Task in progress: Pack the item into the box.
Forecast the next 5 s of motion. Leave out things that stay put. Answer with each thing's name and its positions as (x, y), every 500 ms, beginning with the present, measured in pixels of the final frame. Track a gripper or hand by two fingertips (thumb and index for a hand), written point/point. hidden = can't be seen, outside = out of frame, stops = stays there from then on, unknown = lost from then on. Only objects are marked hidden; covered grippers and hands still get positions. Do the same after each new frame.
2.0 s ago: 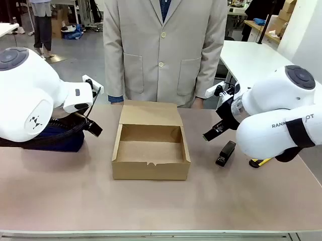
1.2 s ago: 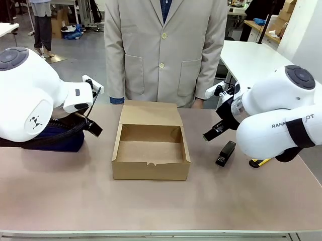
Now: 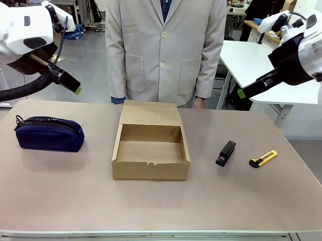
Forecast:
hand on the right: (191, 111)/(194, 119) (193, 109)/(196, 118) (193, 109)/(196, 118) (199, 103)/(201, 109) (243, 121)/(254, 132) (241, 126)/(260, 138) stops
robot's left gripper: (77, 90)/(53, 75) (55, 93)/(44, 94) outside outside outside stops
robot's right gripper: (263, 81)/(240, 93) (278, 103)/(263, 99) outside outside outside outside outside (295, 134)/(294, 136) (312, 132)/outside (294, 142)/(310, 164) (280, 148)/(293, 167)

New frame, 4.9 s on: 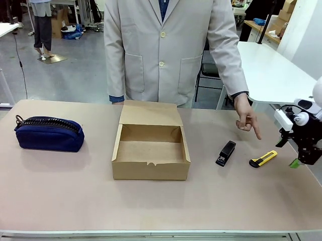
yellow and black utility knife: (263, 159) (263, 159) (263, 159) (263, 159) (264, 159) (264, 159) (265, 159) (281, 154) (297, 149) (271, 146) (217, 144)
hand on the right: (241, 127)/(261, 140) (241, 127)/(261, 140) (241, 127)/(260, 140) (241, 126)/(260, 139) (242, 127)/(260, 140) (243, 127)/(261, 141) (244, 128)/(261, 142) (220, 120)/(232, 132) (197, 112)/(202, 122) outside outside
robot's right gripper: (280, 148)/(293, 167) (276, 150)/(288, 168) (268, 149)/(277, 166) (267, 151)/(275, 168) (267, 159)/(269, 164) (268, 159)/(272, 164) (269, 159)/(272, 164) (292, 158)/(295, 163) (319, 149)/(321, 155) (299, 135)/(300, 141) (203, 128)/(204, 134)

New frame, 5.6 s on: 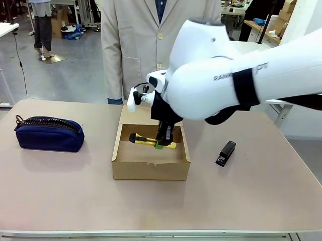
yellow and black utility knife: (152, 142) (149, 152) (150, 162) stops
hand on the left: (123, 114)/(119, 123) (128, 113)/(124, 121) (128, 113)/(124, 121) (128, 113)/(124, 121) (127, 113)/(123, 121) (127, 112)/(123, 120) (127, 112)/(123, 120) (128, 111)/(124, 119) (126, 66)/(122, 70) (129, 42)/(123, 44) (146, 119)/(136, 131)
hand on the right: outside outside outside outside (189, 110)/(193, 119) (189, 110)/(193, 119) (189, 110)/(193, 119) (189, 109)/(192, 118) (194, 72)/(198, 82) (188, 52)/(196, 64) (157, 118)/(168, 130)
robot's right gripper: (158, 142)/(158, 148) (156, 142)/(155, 152) (157, 138)/(155, 151) (163, 130)/(160, 149) (227, 116)/(222, 127) outside outside outside stops

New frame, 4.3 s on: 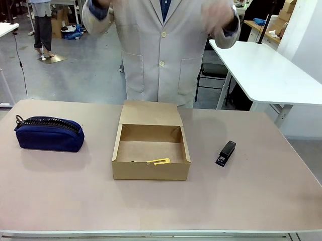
hand on the left: (121, 3)/(117, 0) (142, 100)/(133, 110) (147, 117)/(136, 129) (148, 117)/(137, 128) (143, 115)/(134, 126) (136, 114)/(130, 123) (129, 112)/(125, 120) (132, 111)/(128, 119) (135, 111)/(131, 119) (131, 111)/(127, 119) (123, 112)/(119, 120)
hand on the right: (204, 18)/(209, 31) (165, 102)/(175, 114) (157, 118)/(168, 130) (157, 117)/(168, 130) (166, 114)/(175, 126) (178, 112)/(184, 122) (190, 109)/(194, 118) (194, 109)/(197, 118) (198, 109)/(201, 118) (194, 110)/(197, 119) (185, 110)/(188, 119)
robot's left gripper: outside outside outside outside (32, 86)/(35, 118) (61, 86)/(59, 113) (112, 104)/(103, 121) (114, 102)/(105, 120) (123, 106)/(117, 123) (131, 109)/(126, 126) (132, 106)/(130, 123)
robot's right gripper: outside outside outside (305, 105)/(319, 86) (243, 103)/(248, 83) (228, 112)/(229, 93) (198, 123)/(191, 106) (197, 122)/(189, 106) (185, 124)/(179, 108) (178, 126)/(174, 108) (176, 127)/(173, 110)

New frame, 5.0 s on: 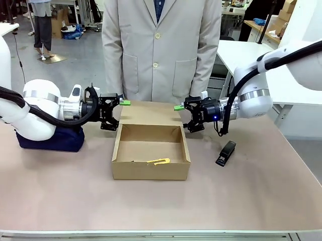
brown cardboard box with hinged lid: (151, 142) (151, 141) (151, 140) (150, 137) (150, 128) (151, 124) (151, 123) (151, 124) (151, 125) (151, 127) (150, 129)
robot's left gripper: (132, 106)/(130, 123) (133, 111)/(133, 119) (134, 111)/(133, 119) (134, 109)/(133, 116) (133, 103)/(132, 110) (135, 102)/(133, 107) (135, 96)/(134, 101) (130, 95)/(130, 100) (131, 95)/(130, 100) (134, 96)/(135, 96) (132, 97)/(133, 95)
robot's right gripper: (176, 127)/(173, 110) (173, 123)/(171, 114) (174, 123)/(172, 112) (173, 118)/(172, 108) (174, 110)/(173, 101) (174, 107)/(174, 100) (174, 105)/(174, 98) (174, 102)/(175, 95) (174, 102)/(174, 95) (173, 93)/(174, 92) (171, 95)/(173, 97)

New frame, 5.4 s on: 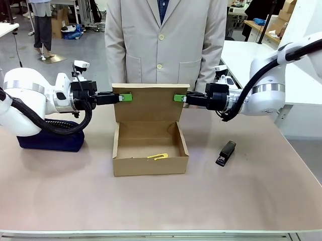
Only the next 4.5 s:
brown cardboard box with hinged lid: (150, 129) (151, 136) (151, 140) (151, 144) (151, 146) stops
hand on the left: (126, 112)/(122, 120) (127, 112)/(123, 120) (127, 112)/(123, 120) (127, 112)/(123, 120) (126, 112)/(122, 120) (125, 112)/(121, 120) (122, 113)/(118, 121) (119, 113)/(115, 121) (117, 113)/(113, 122) (116, 113)/(112, 122)
hand on the right: (188, 110)/(192, 119) (189, 110)/(193, 119) (187, 110)/(191, 119) (186, 110)/(189, 119) (184, 110)/(188, 119) (183, 110)/(186, 119) (181, 110)/(185, 118) (179, 109)/(183, 118) (177, 109)/(181, 117) (177, 108)/(181, 116)
robot's left gripper: (133, 98)/(134, 96) (132, 112)/(134, 106) (130, 118)/(134, 110) (125, 126)/(133, 112) (120, 132)/(131, 113) (101, 141)/(117, 121) (101, 114)/(110, 93) (122, 125)/(126, 107) (118, 144)/(126, 126) (118, 150)/(128, 132)
robot's right gripper: (171, 95)/(174, 97) (175, 101)/(178, 107) (175, 112)/(179, 121) (176, 112)/(182, 126) (177, 112)/(184, 128) (188, 111)/(195, 127) (205, 96)/(209, 110) (178, 100)/(177, 108) (174, 123)/(177, 135) (175, 130)/(178, 144)

